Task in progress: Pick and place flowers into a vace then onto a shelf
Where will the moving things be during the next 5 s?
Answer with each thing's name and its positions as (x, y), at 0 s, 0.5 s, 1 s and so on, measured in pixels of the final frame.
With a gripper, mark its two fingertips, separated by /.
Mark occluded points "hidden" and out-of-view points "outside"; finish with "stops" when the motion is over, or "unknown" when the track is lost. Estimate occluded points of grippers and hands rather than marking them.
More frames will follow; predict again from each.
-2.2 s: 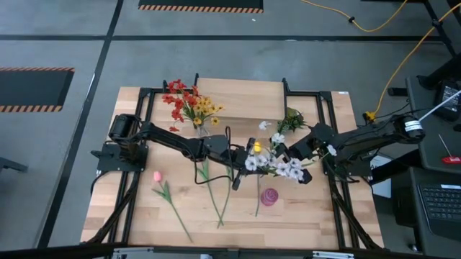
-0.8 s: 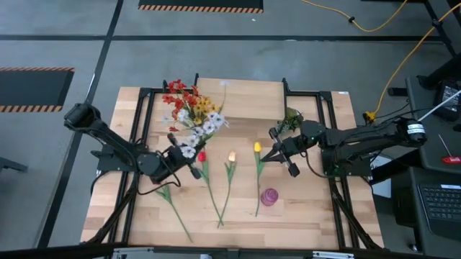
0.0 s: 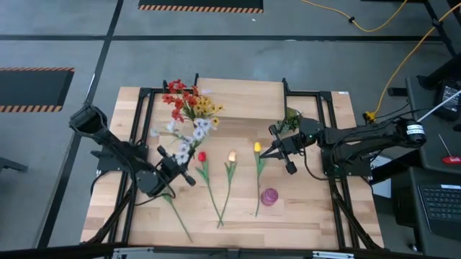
white flower bunch: (190, 135) (194, 143) (196, 172) (185, 163) (195, 135) (196, 127) (196, 120) (196, 115) stops
robot's left gripper: (195, 150)/(195, 150) (197, 154)/(197, 154) (206, 179)/(206, 179) (202, 153)/(202, 154) (200, 134)/(200, 134) (200, 126)/(200, 127) (200, 121)/(200, 121) stops

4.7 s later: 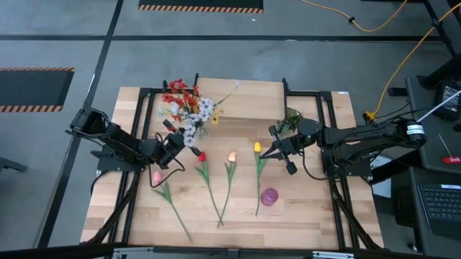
white flower bunch: (194, 118) (194, 114) (193, 110) (195, 108) (197, 110) (196, 120) (197, 123) (193, 114) (194, 117) stops
robot's left gripper: (199, 122)/(200, 122) (198, 120)/(198, 120) (198, 115)/(198, 115) (199, 118)/(200, 118) (200, 121)/(201, 122) (195, 122)/(200, 126) (194, 123)/(199, 127) (196, 122)/(196, 123) (197, 125)/(197, 125) (197, 127)/(199, 129) (193, 129)/(199, 134)

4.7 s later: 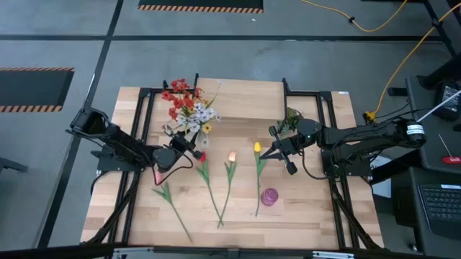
robot's left gripper: (196, 127)/(199, 130) (189, 131)/(196, 136) (197, 148)/(201, 154) (202, 175)/(203, 176) (211, 179)/(211, 179) (214, 174)/(214, 174) stops
robot's right gripper: (260, 159)/(260, 159) (260, 159)/(260, 159) (260, 159)/(260, 159) (261, 160)/(260, 159) (258, 155)/(258, 155) (261, 145)/(261, 145) (262, 150)/(262, 150) (258, 153)/(258, 153) (257, 157)/(258, 156) (255, 161)/(259, 156) (257, 159)/(262, 154)

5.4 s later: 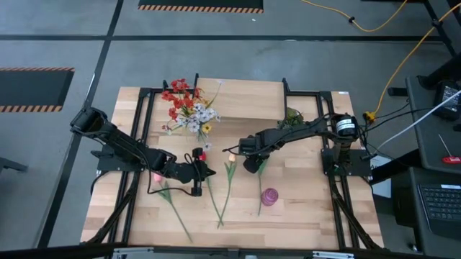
yellow tulip: (260, 169) (259, 168) (255, 168) (253, 166) (254, 159) (254, 152) stops
robot's right gripper: (257, 160)/(261, 155) (256, 159)/(260, 155) (257, 156)/(257, 155) (254, 154)/(254, 154) (254, 149)/(254, 149) (256, 143)/(256, 143) (257, 144)/(257, 144) (254, 153)/(255, 152) (252, 155)/(256, 150) (251, 159)/(255, 154) (250, 159)/(254, 155)

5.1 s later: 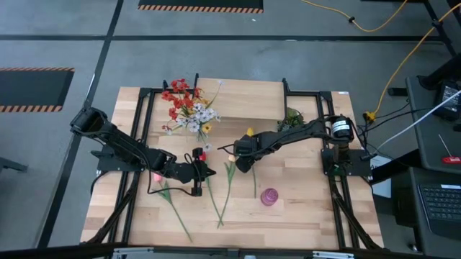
yellow tulip: (253, 153) (254, 153) (254, 154) (251, 145) (256, 130) (263, 129) (270, 134) (279, 143) (289, 159) (291, 171) (287, 176)
purple vase: (269, 197) (271, 197) (285, 201) stops
robot's left gripper: (216, 173)/(216, 173) (216, 173)/(216, 173) (216, 173)/(216, 173) (215, 176)/(215, 176) (216, 180)/(216, 180) (217, 183)/(217, 183) stops
robot's right gripper: (250, 159)/(254, 155) (254, 157)/(254, 157) (251, 155)/(251, 155) (248, 146)/(248, 146) (257, 134)/(257, 134) (267, 130)/(267, 130) (273, 143)/(273, 143) (283, 154)/(283, 154) (290, 171)/(290, 171) (294, 182)/(294, 182) (290, 189)/(290, 189)

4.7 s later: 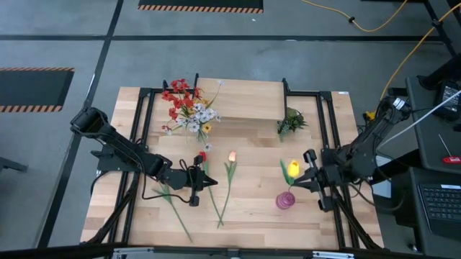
yellow tulip: (290, 174) (286, 177) (285, 181) (282, 183) (282, 186) (285, 189) (287, 190) (287, 193) stops
robot's right gripper: (292, 185)/(292, 185) (288, 187)/(288, 187) (287, 191)/(287, 191) (284, 191)/(284, 191) (286, 199)/(286, 199) (287, 195)/(287, 195) (287, 198)/(287, 192) (294, 206)/(293, 197) (300, 189)/(301, 181) (301, 163)/(301, 162) (295, 150)/(295, 150)

